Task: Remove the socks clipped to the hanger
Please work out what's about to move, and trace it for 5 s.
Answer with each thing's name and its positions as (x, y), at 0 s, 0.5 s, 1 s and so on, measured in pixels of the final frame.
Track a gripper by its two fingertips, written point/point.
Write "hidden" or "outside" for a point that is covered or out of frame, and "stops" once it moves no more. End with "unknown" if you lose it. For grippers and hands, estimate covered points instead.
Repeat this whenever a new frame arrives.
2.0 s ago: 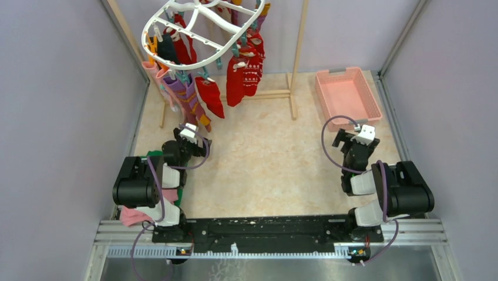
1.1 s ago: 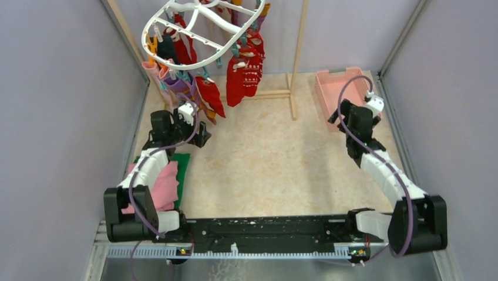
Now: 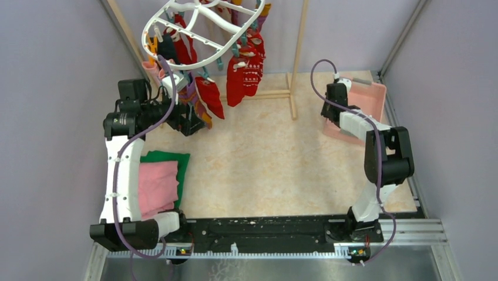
pink plastic basket: (356, 112) (329, 131) (303, 150) (281, 159) (273, 161) (272, 163) (278, 153) (284, 142) stops
robot's left gripper: (191, 111)/(206, 123) (189, 110)/(205, 123) (187, 110)/(203, 123) (186, 107)/(203, 120) (185, 104)/(202, 118) (181, 98)/(199, 111) (174, 93)/(194, 105) (173, 89)/(194, 100) (175, 90)/(195, 101) (178, 94)/(197, 105) (179, 94)/(198, 106)
robot's right gripper: (328, 111)/(328, 111) (311, 133)/(311, 133) (289, 174)/(289, 174) (270, 187)/(272, 184) (263, 166)/(284, 156) (234, 137)/(256, 136) (238, 141)/(242, 140) (247, 150)/(249, 149) (234, 156)/(240, 156) (276, 118)/(295, 121) (312, 141)/(328, 145)

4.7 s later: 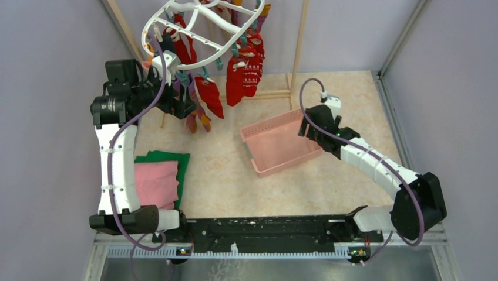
pink plastic basket: (282, 142) (282, 142) (282, 142) (287, 146) (290, 149) stops
red sock: (210, 96) (210, 96) (210, 96) (210, 96) (210, 96) (210, 96) (210, 96) (216, 98) (223, 101) (220, 110) (216, 113)
robot's left gripper: (178, 94)/(197, 105) (179, 94)/(198, 105) (180, 88)/(198, 99) (180, 88)/(199, 99) (180, 87)/(199, 98) (177, 83)/(197, 94) (180, 87)/(198, 98) (190, 101)/(205, 113) (203, 96)/(213, 109) (208, 106)/(216, 118) (212, 112)/(212, 112)
robot's right gripper: (303, 128)/(321, 132) (314, 147)/(327, 151) (310, 151)/(321, 153) (307, 142)/(309, 143) (309, 155)/(311, 155) (254, 105)/(267, 100) (208, 106)/(216, 98) (217, 110)/(217, 110) (227, 110)/(227, 110) (223, 120)/(223, 120) (218, 125)/(219, 122)

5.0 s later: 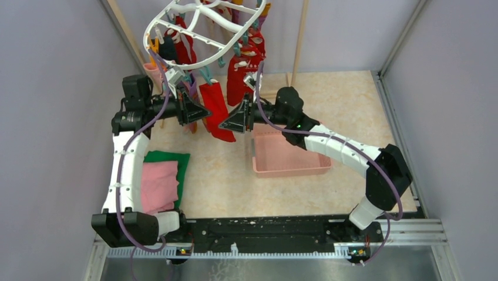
red sock: (216, 113) (215, 112) (214, 111) (213, 110) (219, 110) (232, 112) (229, 111) (227, 111) (227, 112) (226, 114) (222, 113)
robot's left gripper: (211, 112)/(211, 112) (211, 112)/(211, 112) (211, 112)/(211, 112) (210, 111)/(210, 111) (211, 110)/(211, 110) (230, 118)/(230, 118) (227, 117)/(227, 117) stops
robot's right gripper: (219, 124)/(220, 121) (214, 76)/(222, 66) (202, 86)/(211, 76) (197, 75)/(206, 66) (198, 71)/(200, 69) (202, 71)/(203, 70) (204, 73)/(209, 68) (209, 83)/(218, 75) (210, 86)/(222, 77) (217, 95)/(228, 86) (228, 112)/(230, 107)

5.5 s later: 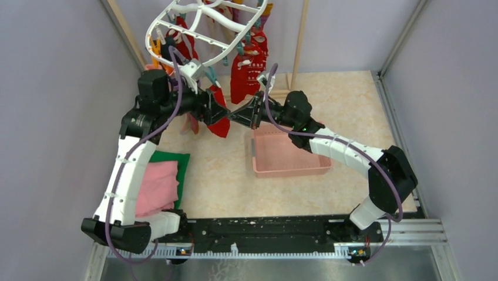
robot's left gripper: (216, 99)/(230, 110) (206, 80)/(221, 86) (207, 91)/(221, 98) (219, 113)/(222, 115) (220, 110)/(220, 110) stops
robot's right gripper: (227, 116)/(227, 116) (225, 119)/(225, 119) (223, 117)/(223, 117) (225, 117)/(225, 117) (221, 96)/(229, 89) (200, 84)/(215, 71) (206, 83)/(218, 70) (203, 81)/(212, 70) (200, 73)/(207, 65) (198, 74)/(207, 65) (202, 70)/(203, 69)

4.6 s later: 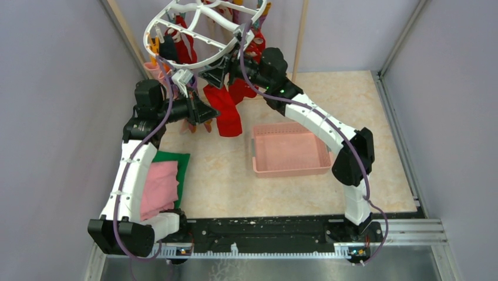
red sock: (224, 111) (223, 111) (227, 123) (252, 137) (271, 145) (272, 150) stops
purple striped sock: (198, 103) (199, 104) (199, 104) (202, 102) (206, 102) (206, 102) (205, 102) (204, 104) (212, 108) (243, 97) (232, 107)
purple striped sock: (187, 104) (188, 104) (188, 104) (191, 102) (195, 102) (195, 103) (194, 104) (193, 104) (195, 105) (203, 103) (210, 111)
robot's left gripper: (220, 112)/(220, 112) (219, 111)/(219, 111) (221, 122)/(221, 122) (250, 136)/(250, 136) (274, 132)/(278, 140) (242, 119)/(252, 133) (192, 90)/(208, 110) (173, 78)/(193, 87) (175, 82)/(193, 90) (184, 87)/(198, 94) (202, 98)/(214, 108)
robot's right gripper: (198, 74)/(207, 65) (202, 69)/(202, 68) (204, 68)/(205, 68) (227, 82)/(240, 73) (275, 107)/(294, 99) (268, 114)/(287, 106) (224, 134)/(241, 120) (199, 120)/(214, 106) (208, 117)/(208, 117) (254, 91)/(254, 91) (255, 103)/(255, 103)

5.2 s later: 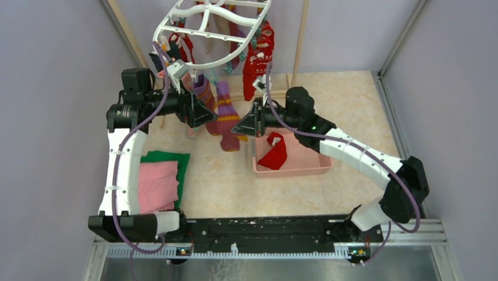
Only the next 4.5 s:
purple striped sock: (214, 115) (215, 118) (215, 121) (215, 123) (215, 120) (215, 123) stops
robot's left gripper: (206, 105)/(217, 115) (213, 116)/(219, 129) (224, 127)/(225, 131) stops
robot's right gripper: (232, 128)/(232, 128) (227, 129)/(227, 129) (223, 131)/(223, 129) (217, 95)/(228, 84) (202, 89)/(218, 77) (198, 81)/(211, 72) (195, 76)/(208, 68) (199, 75)/(200, 74) (202, 83)/(212, 76) (218, 94)/(235, 82)

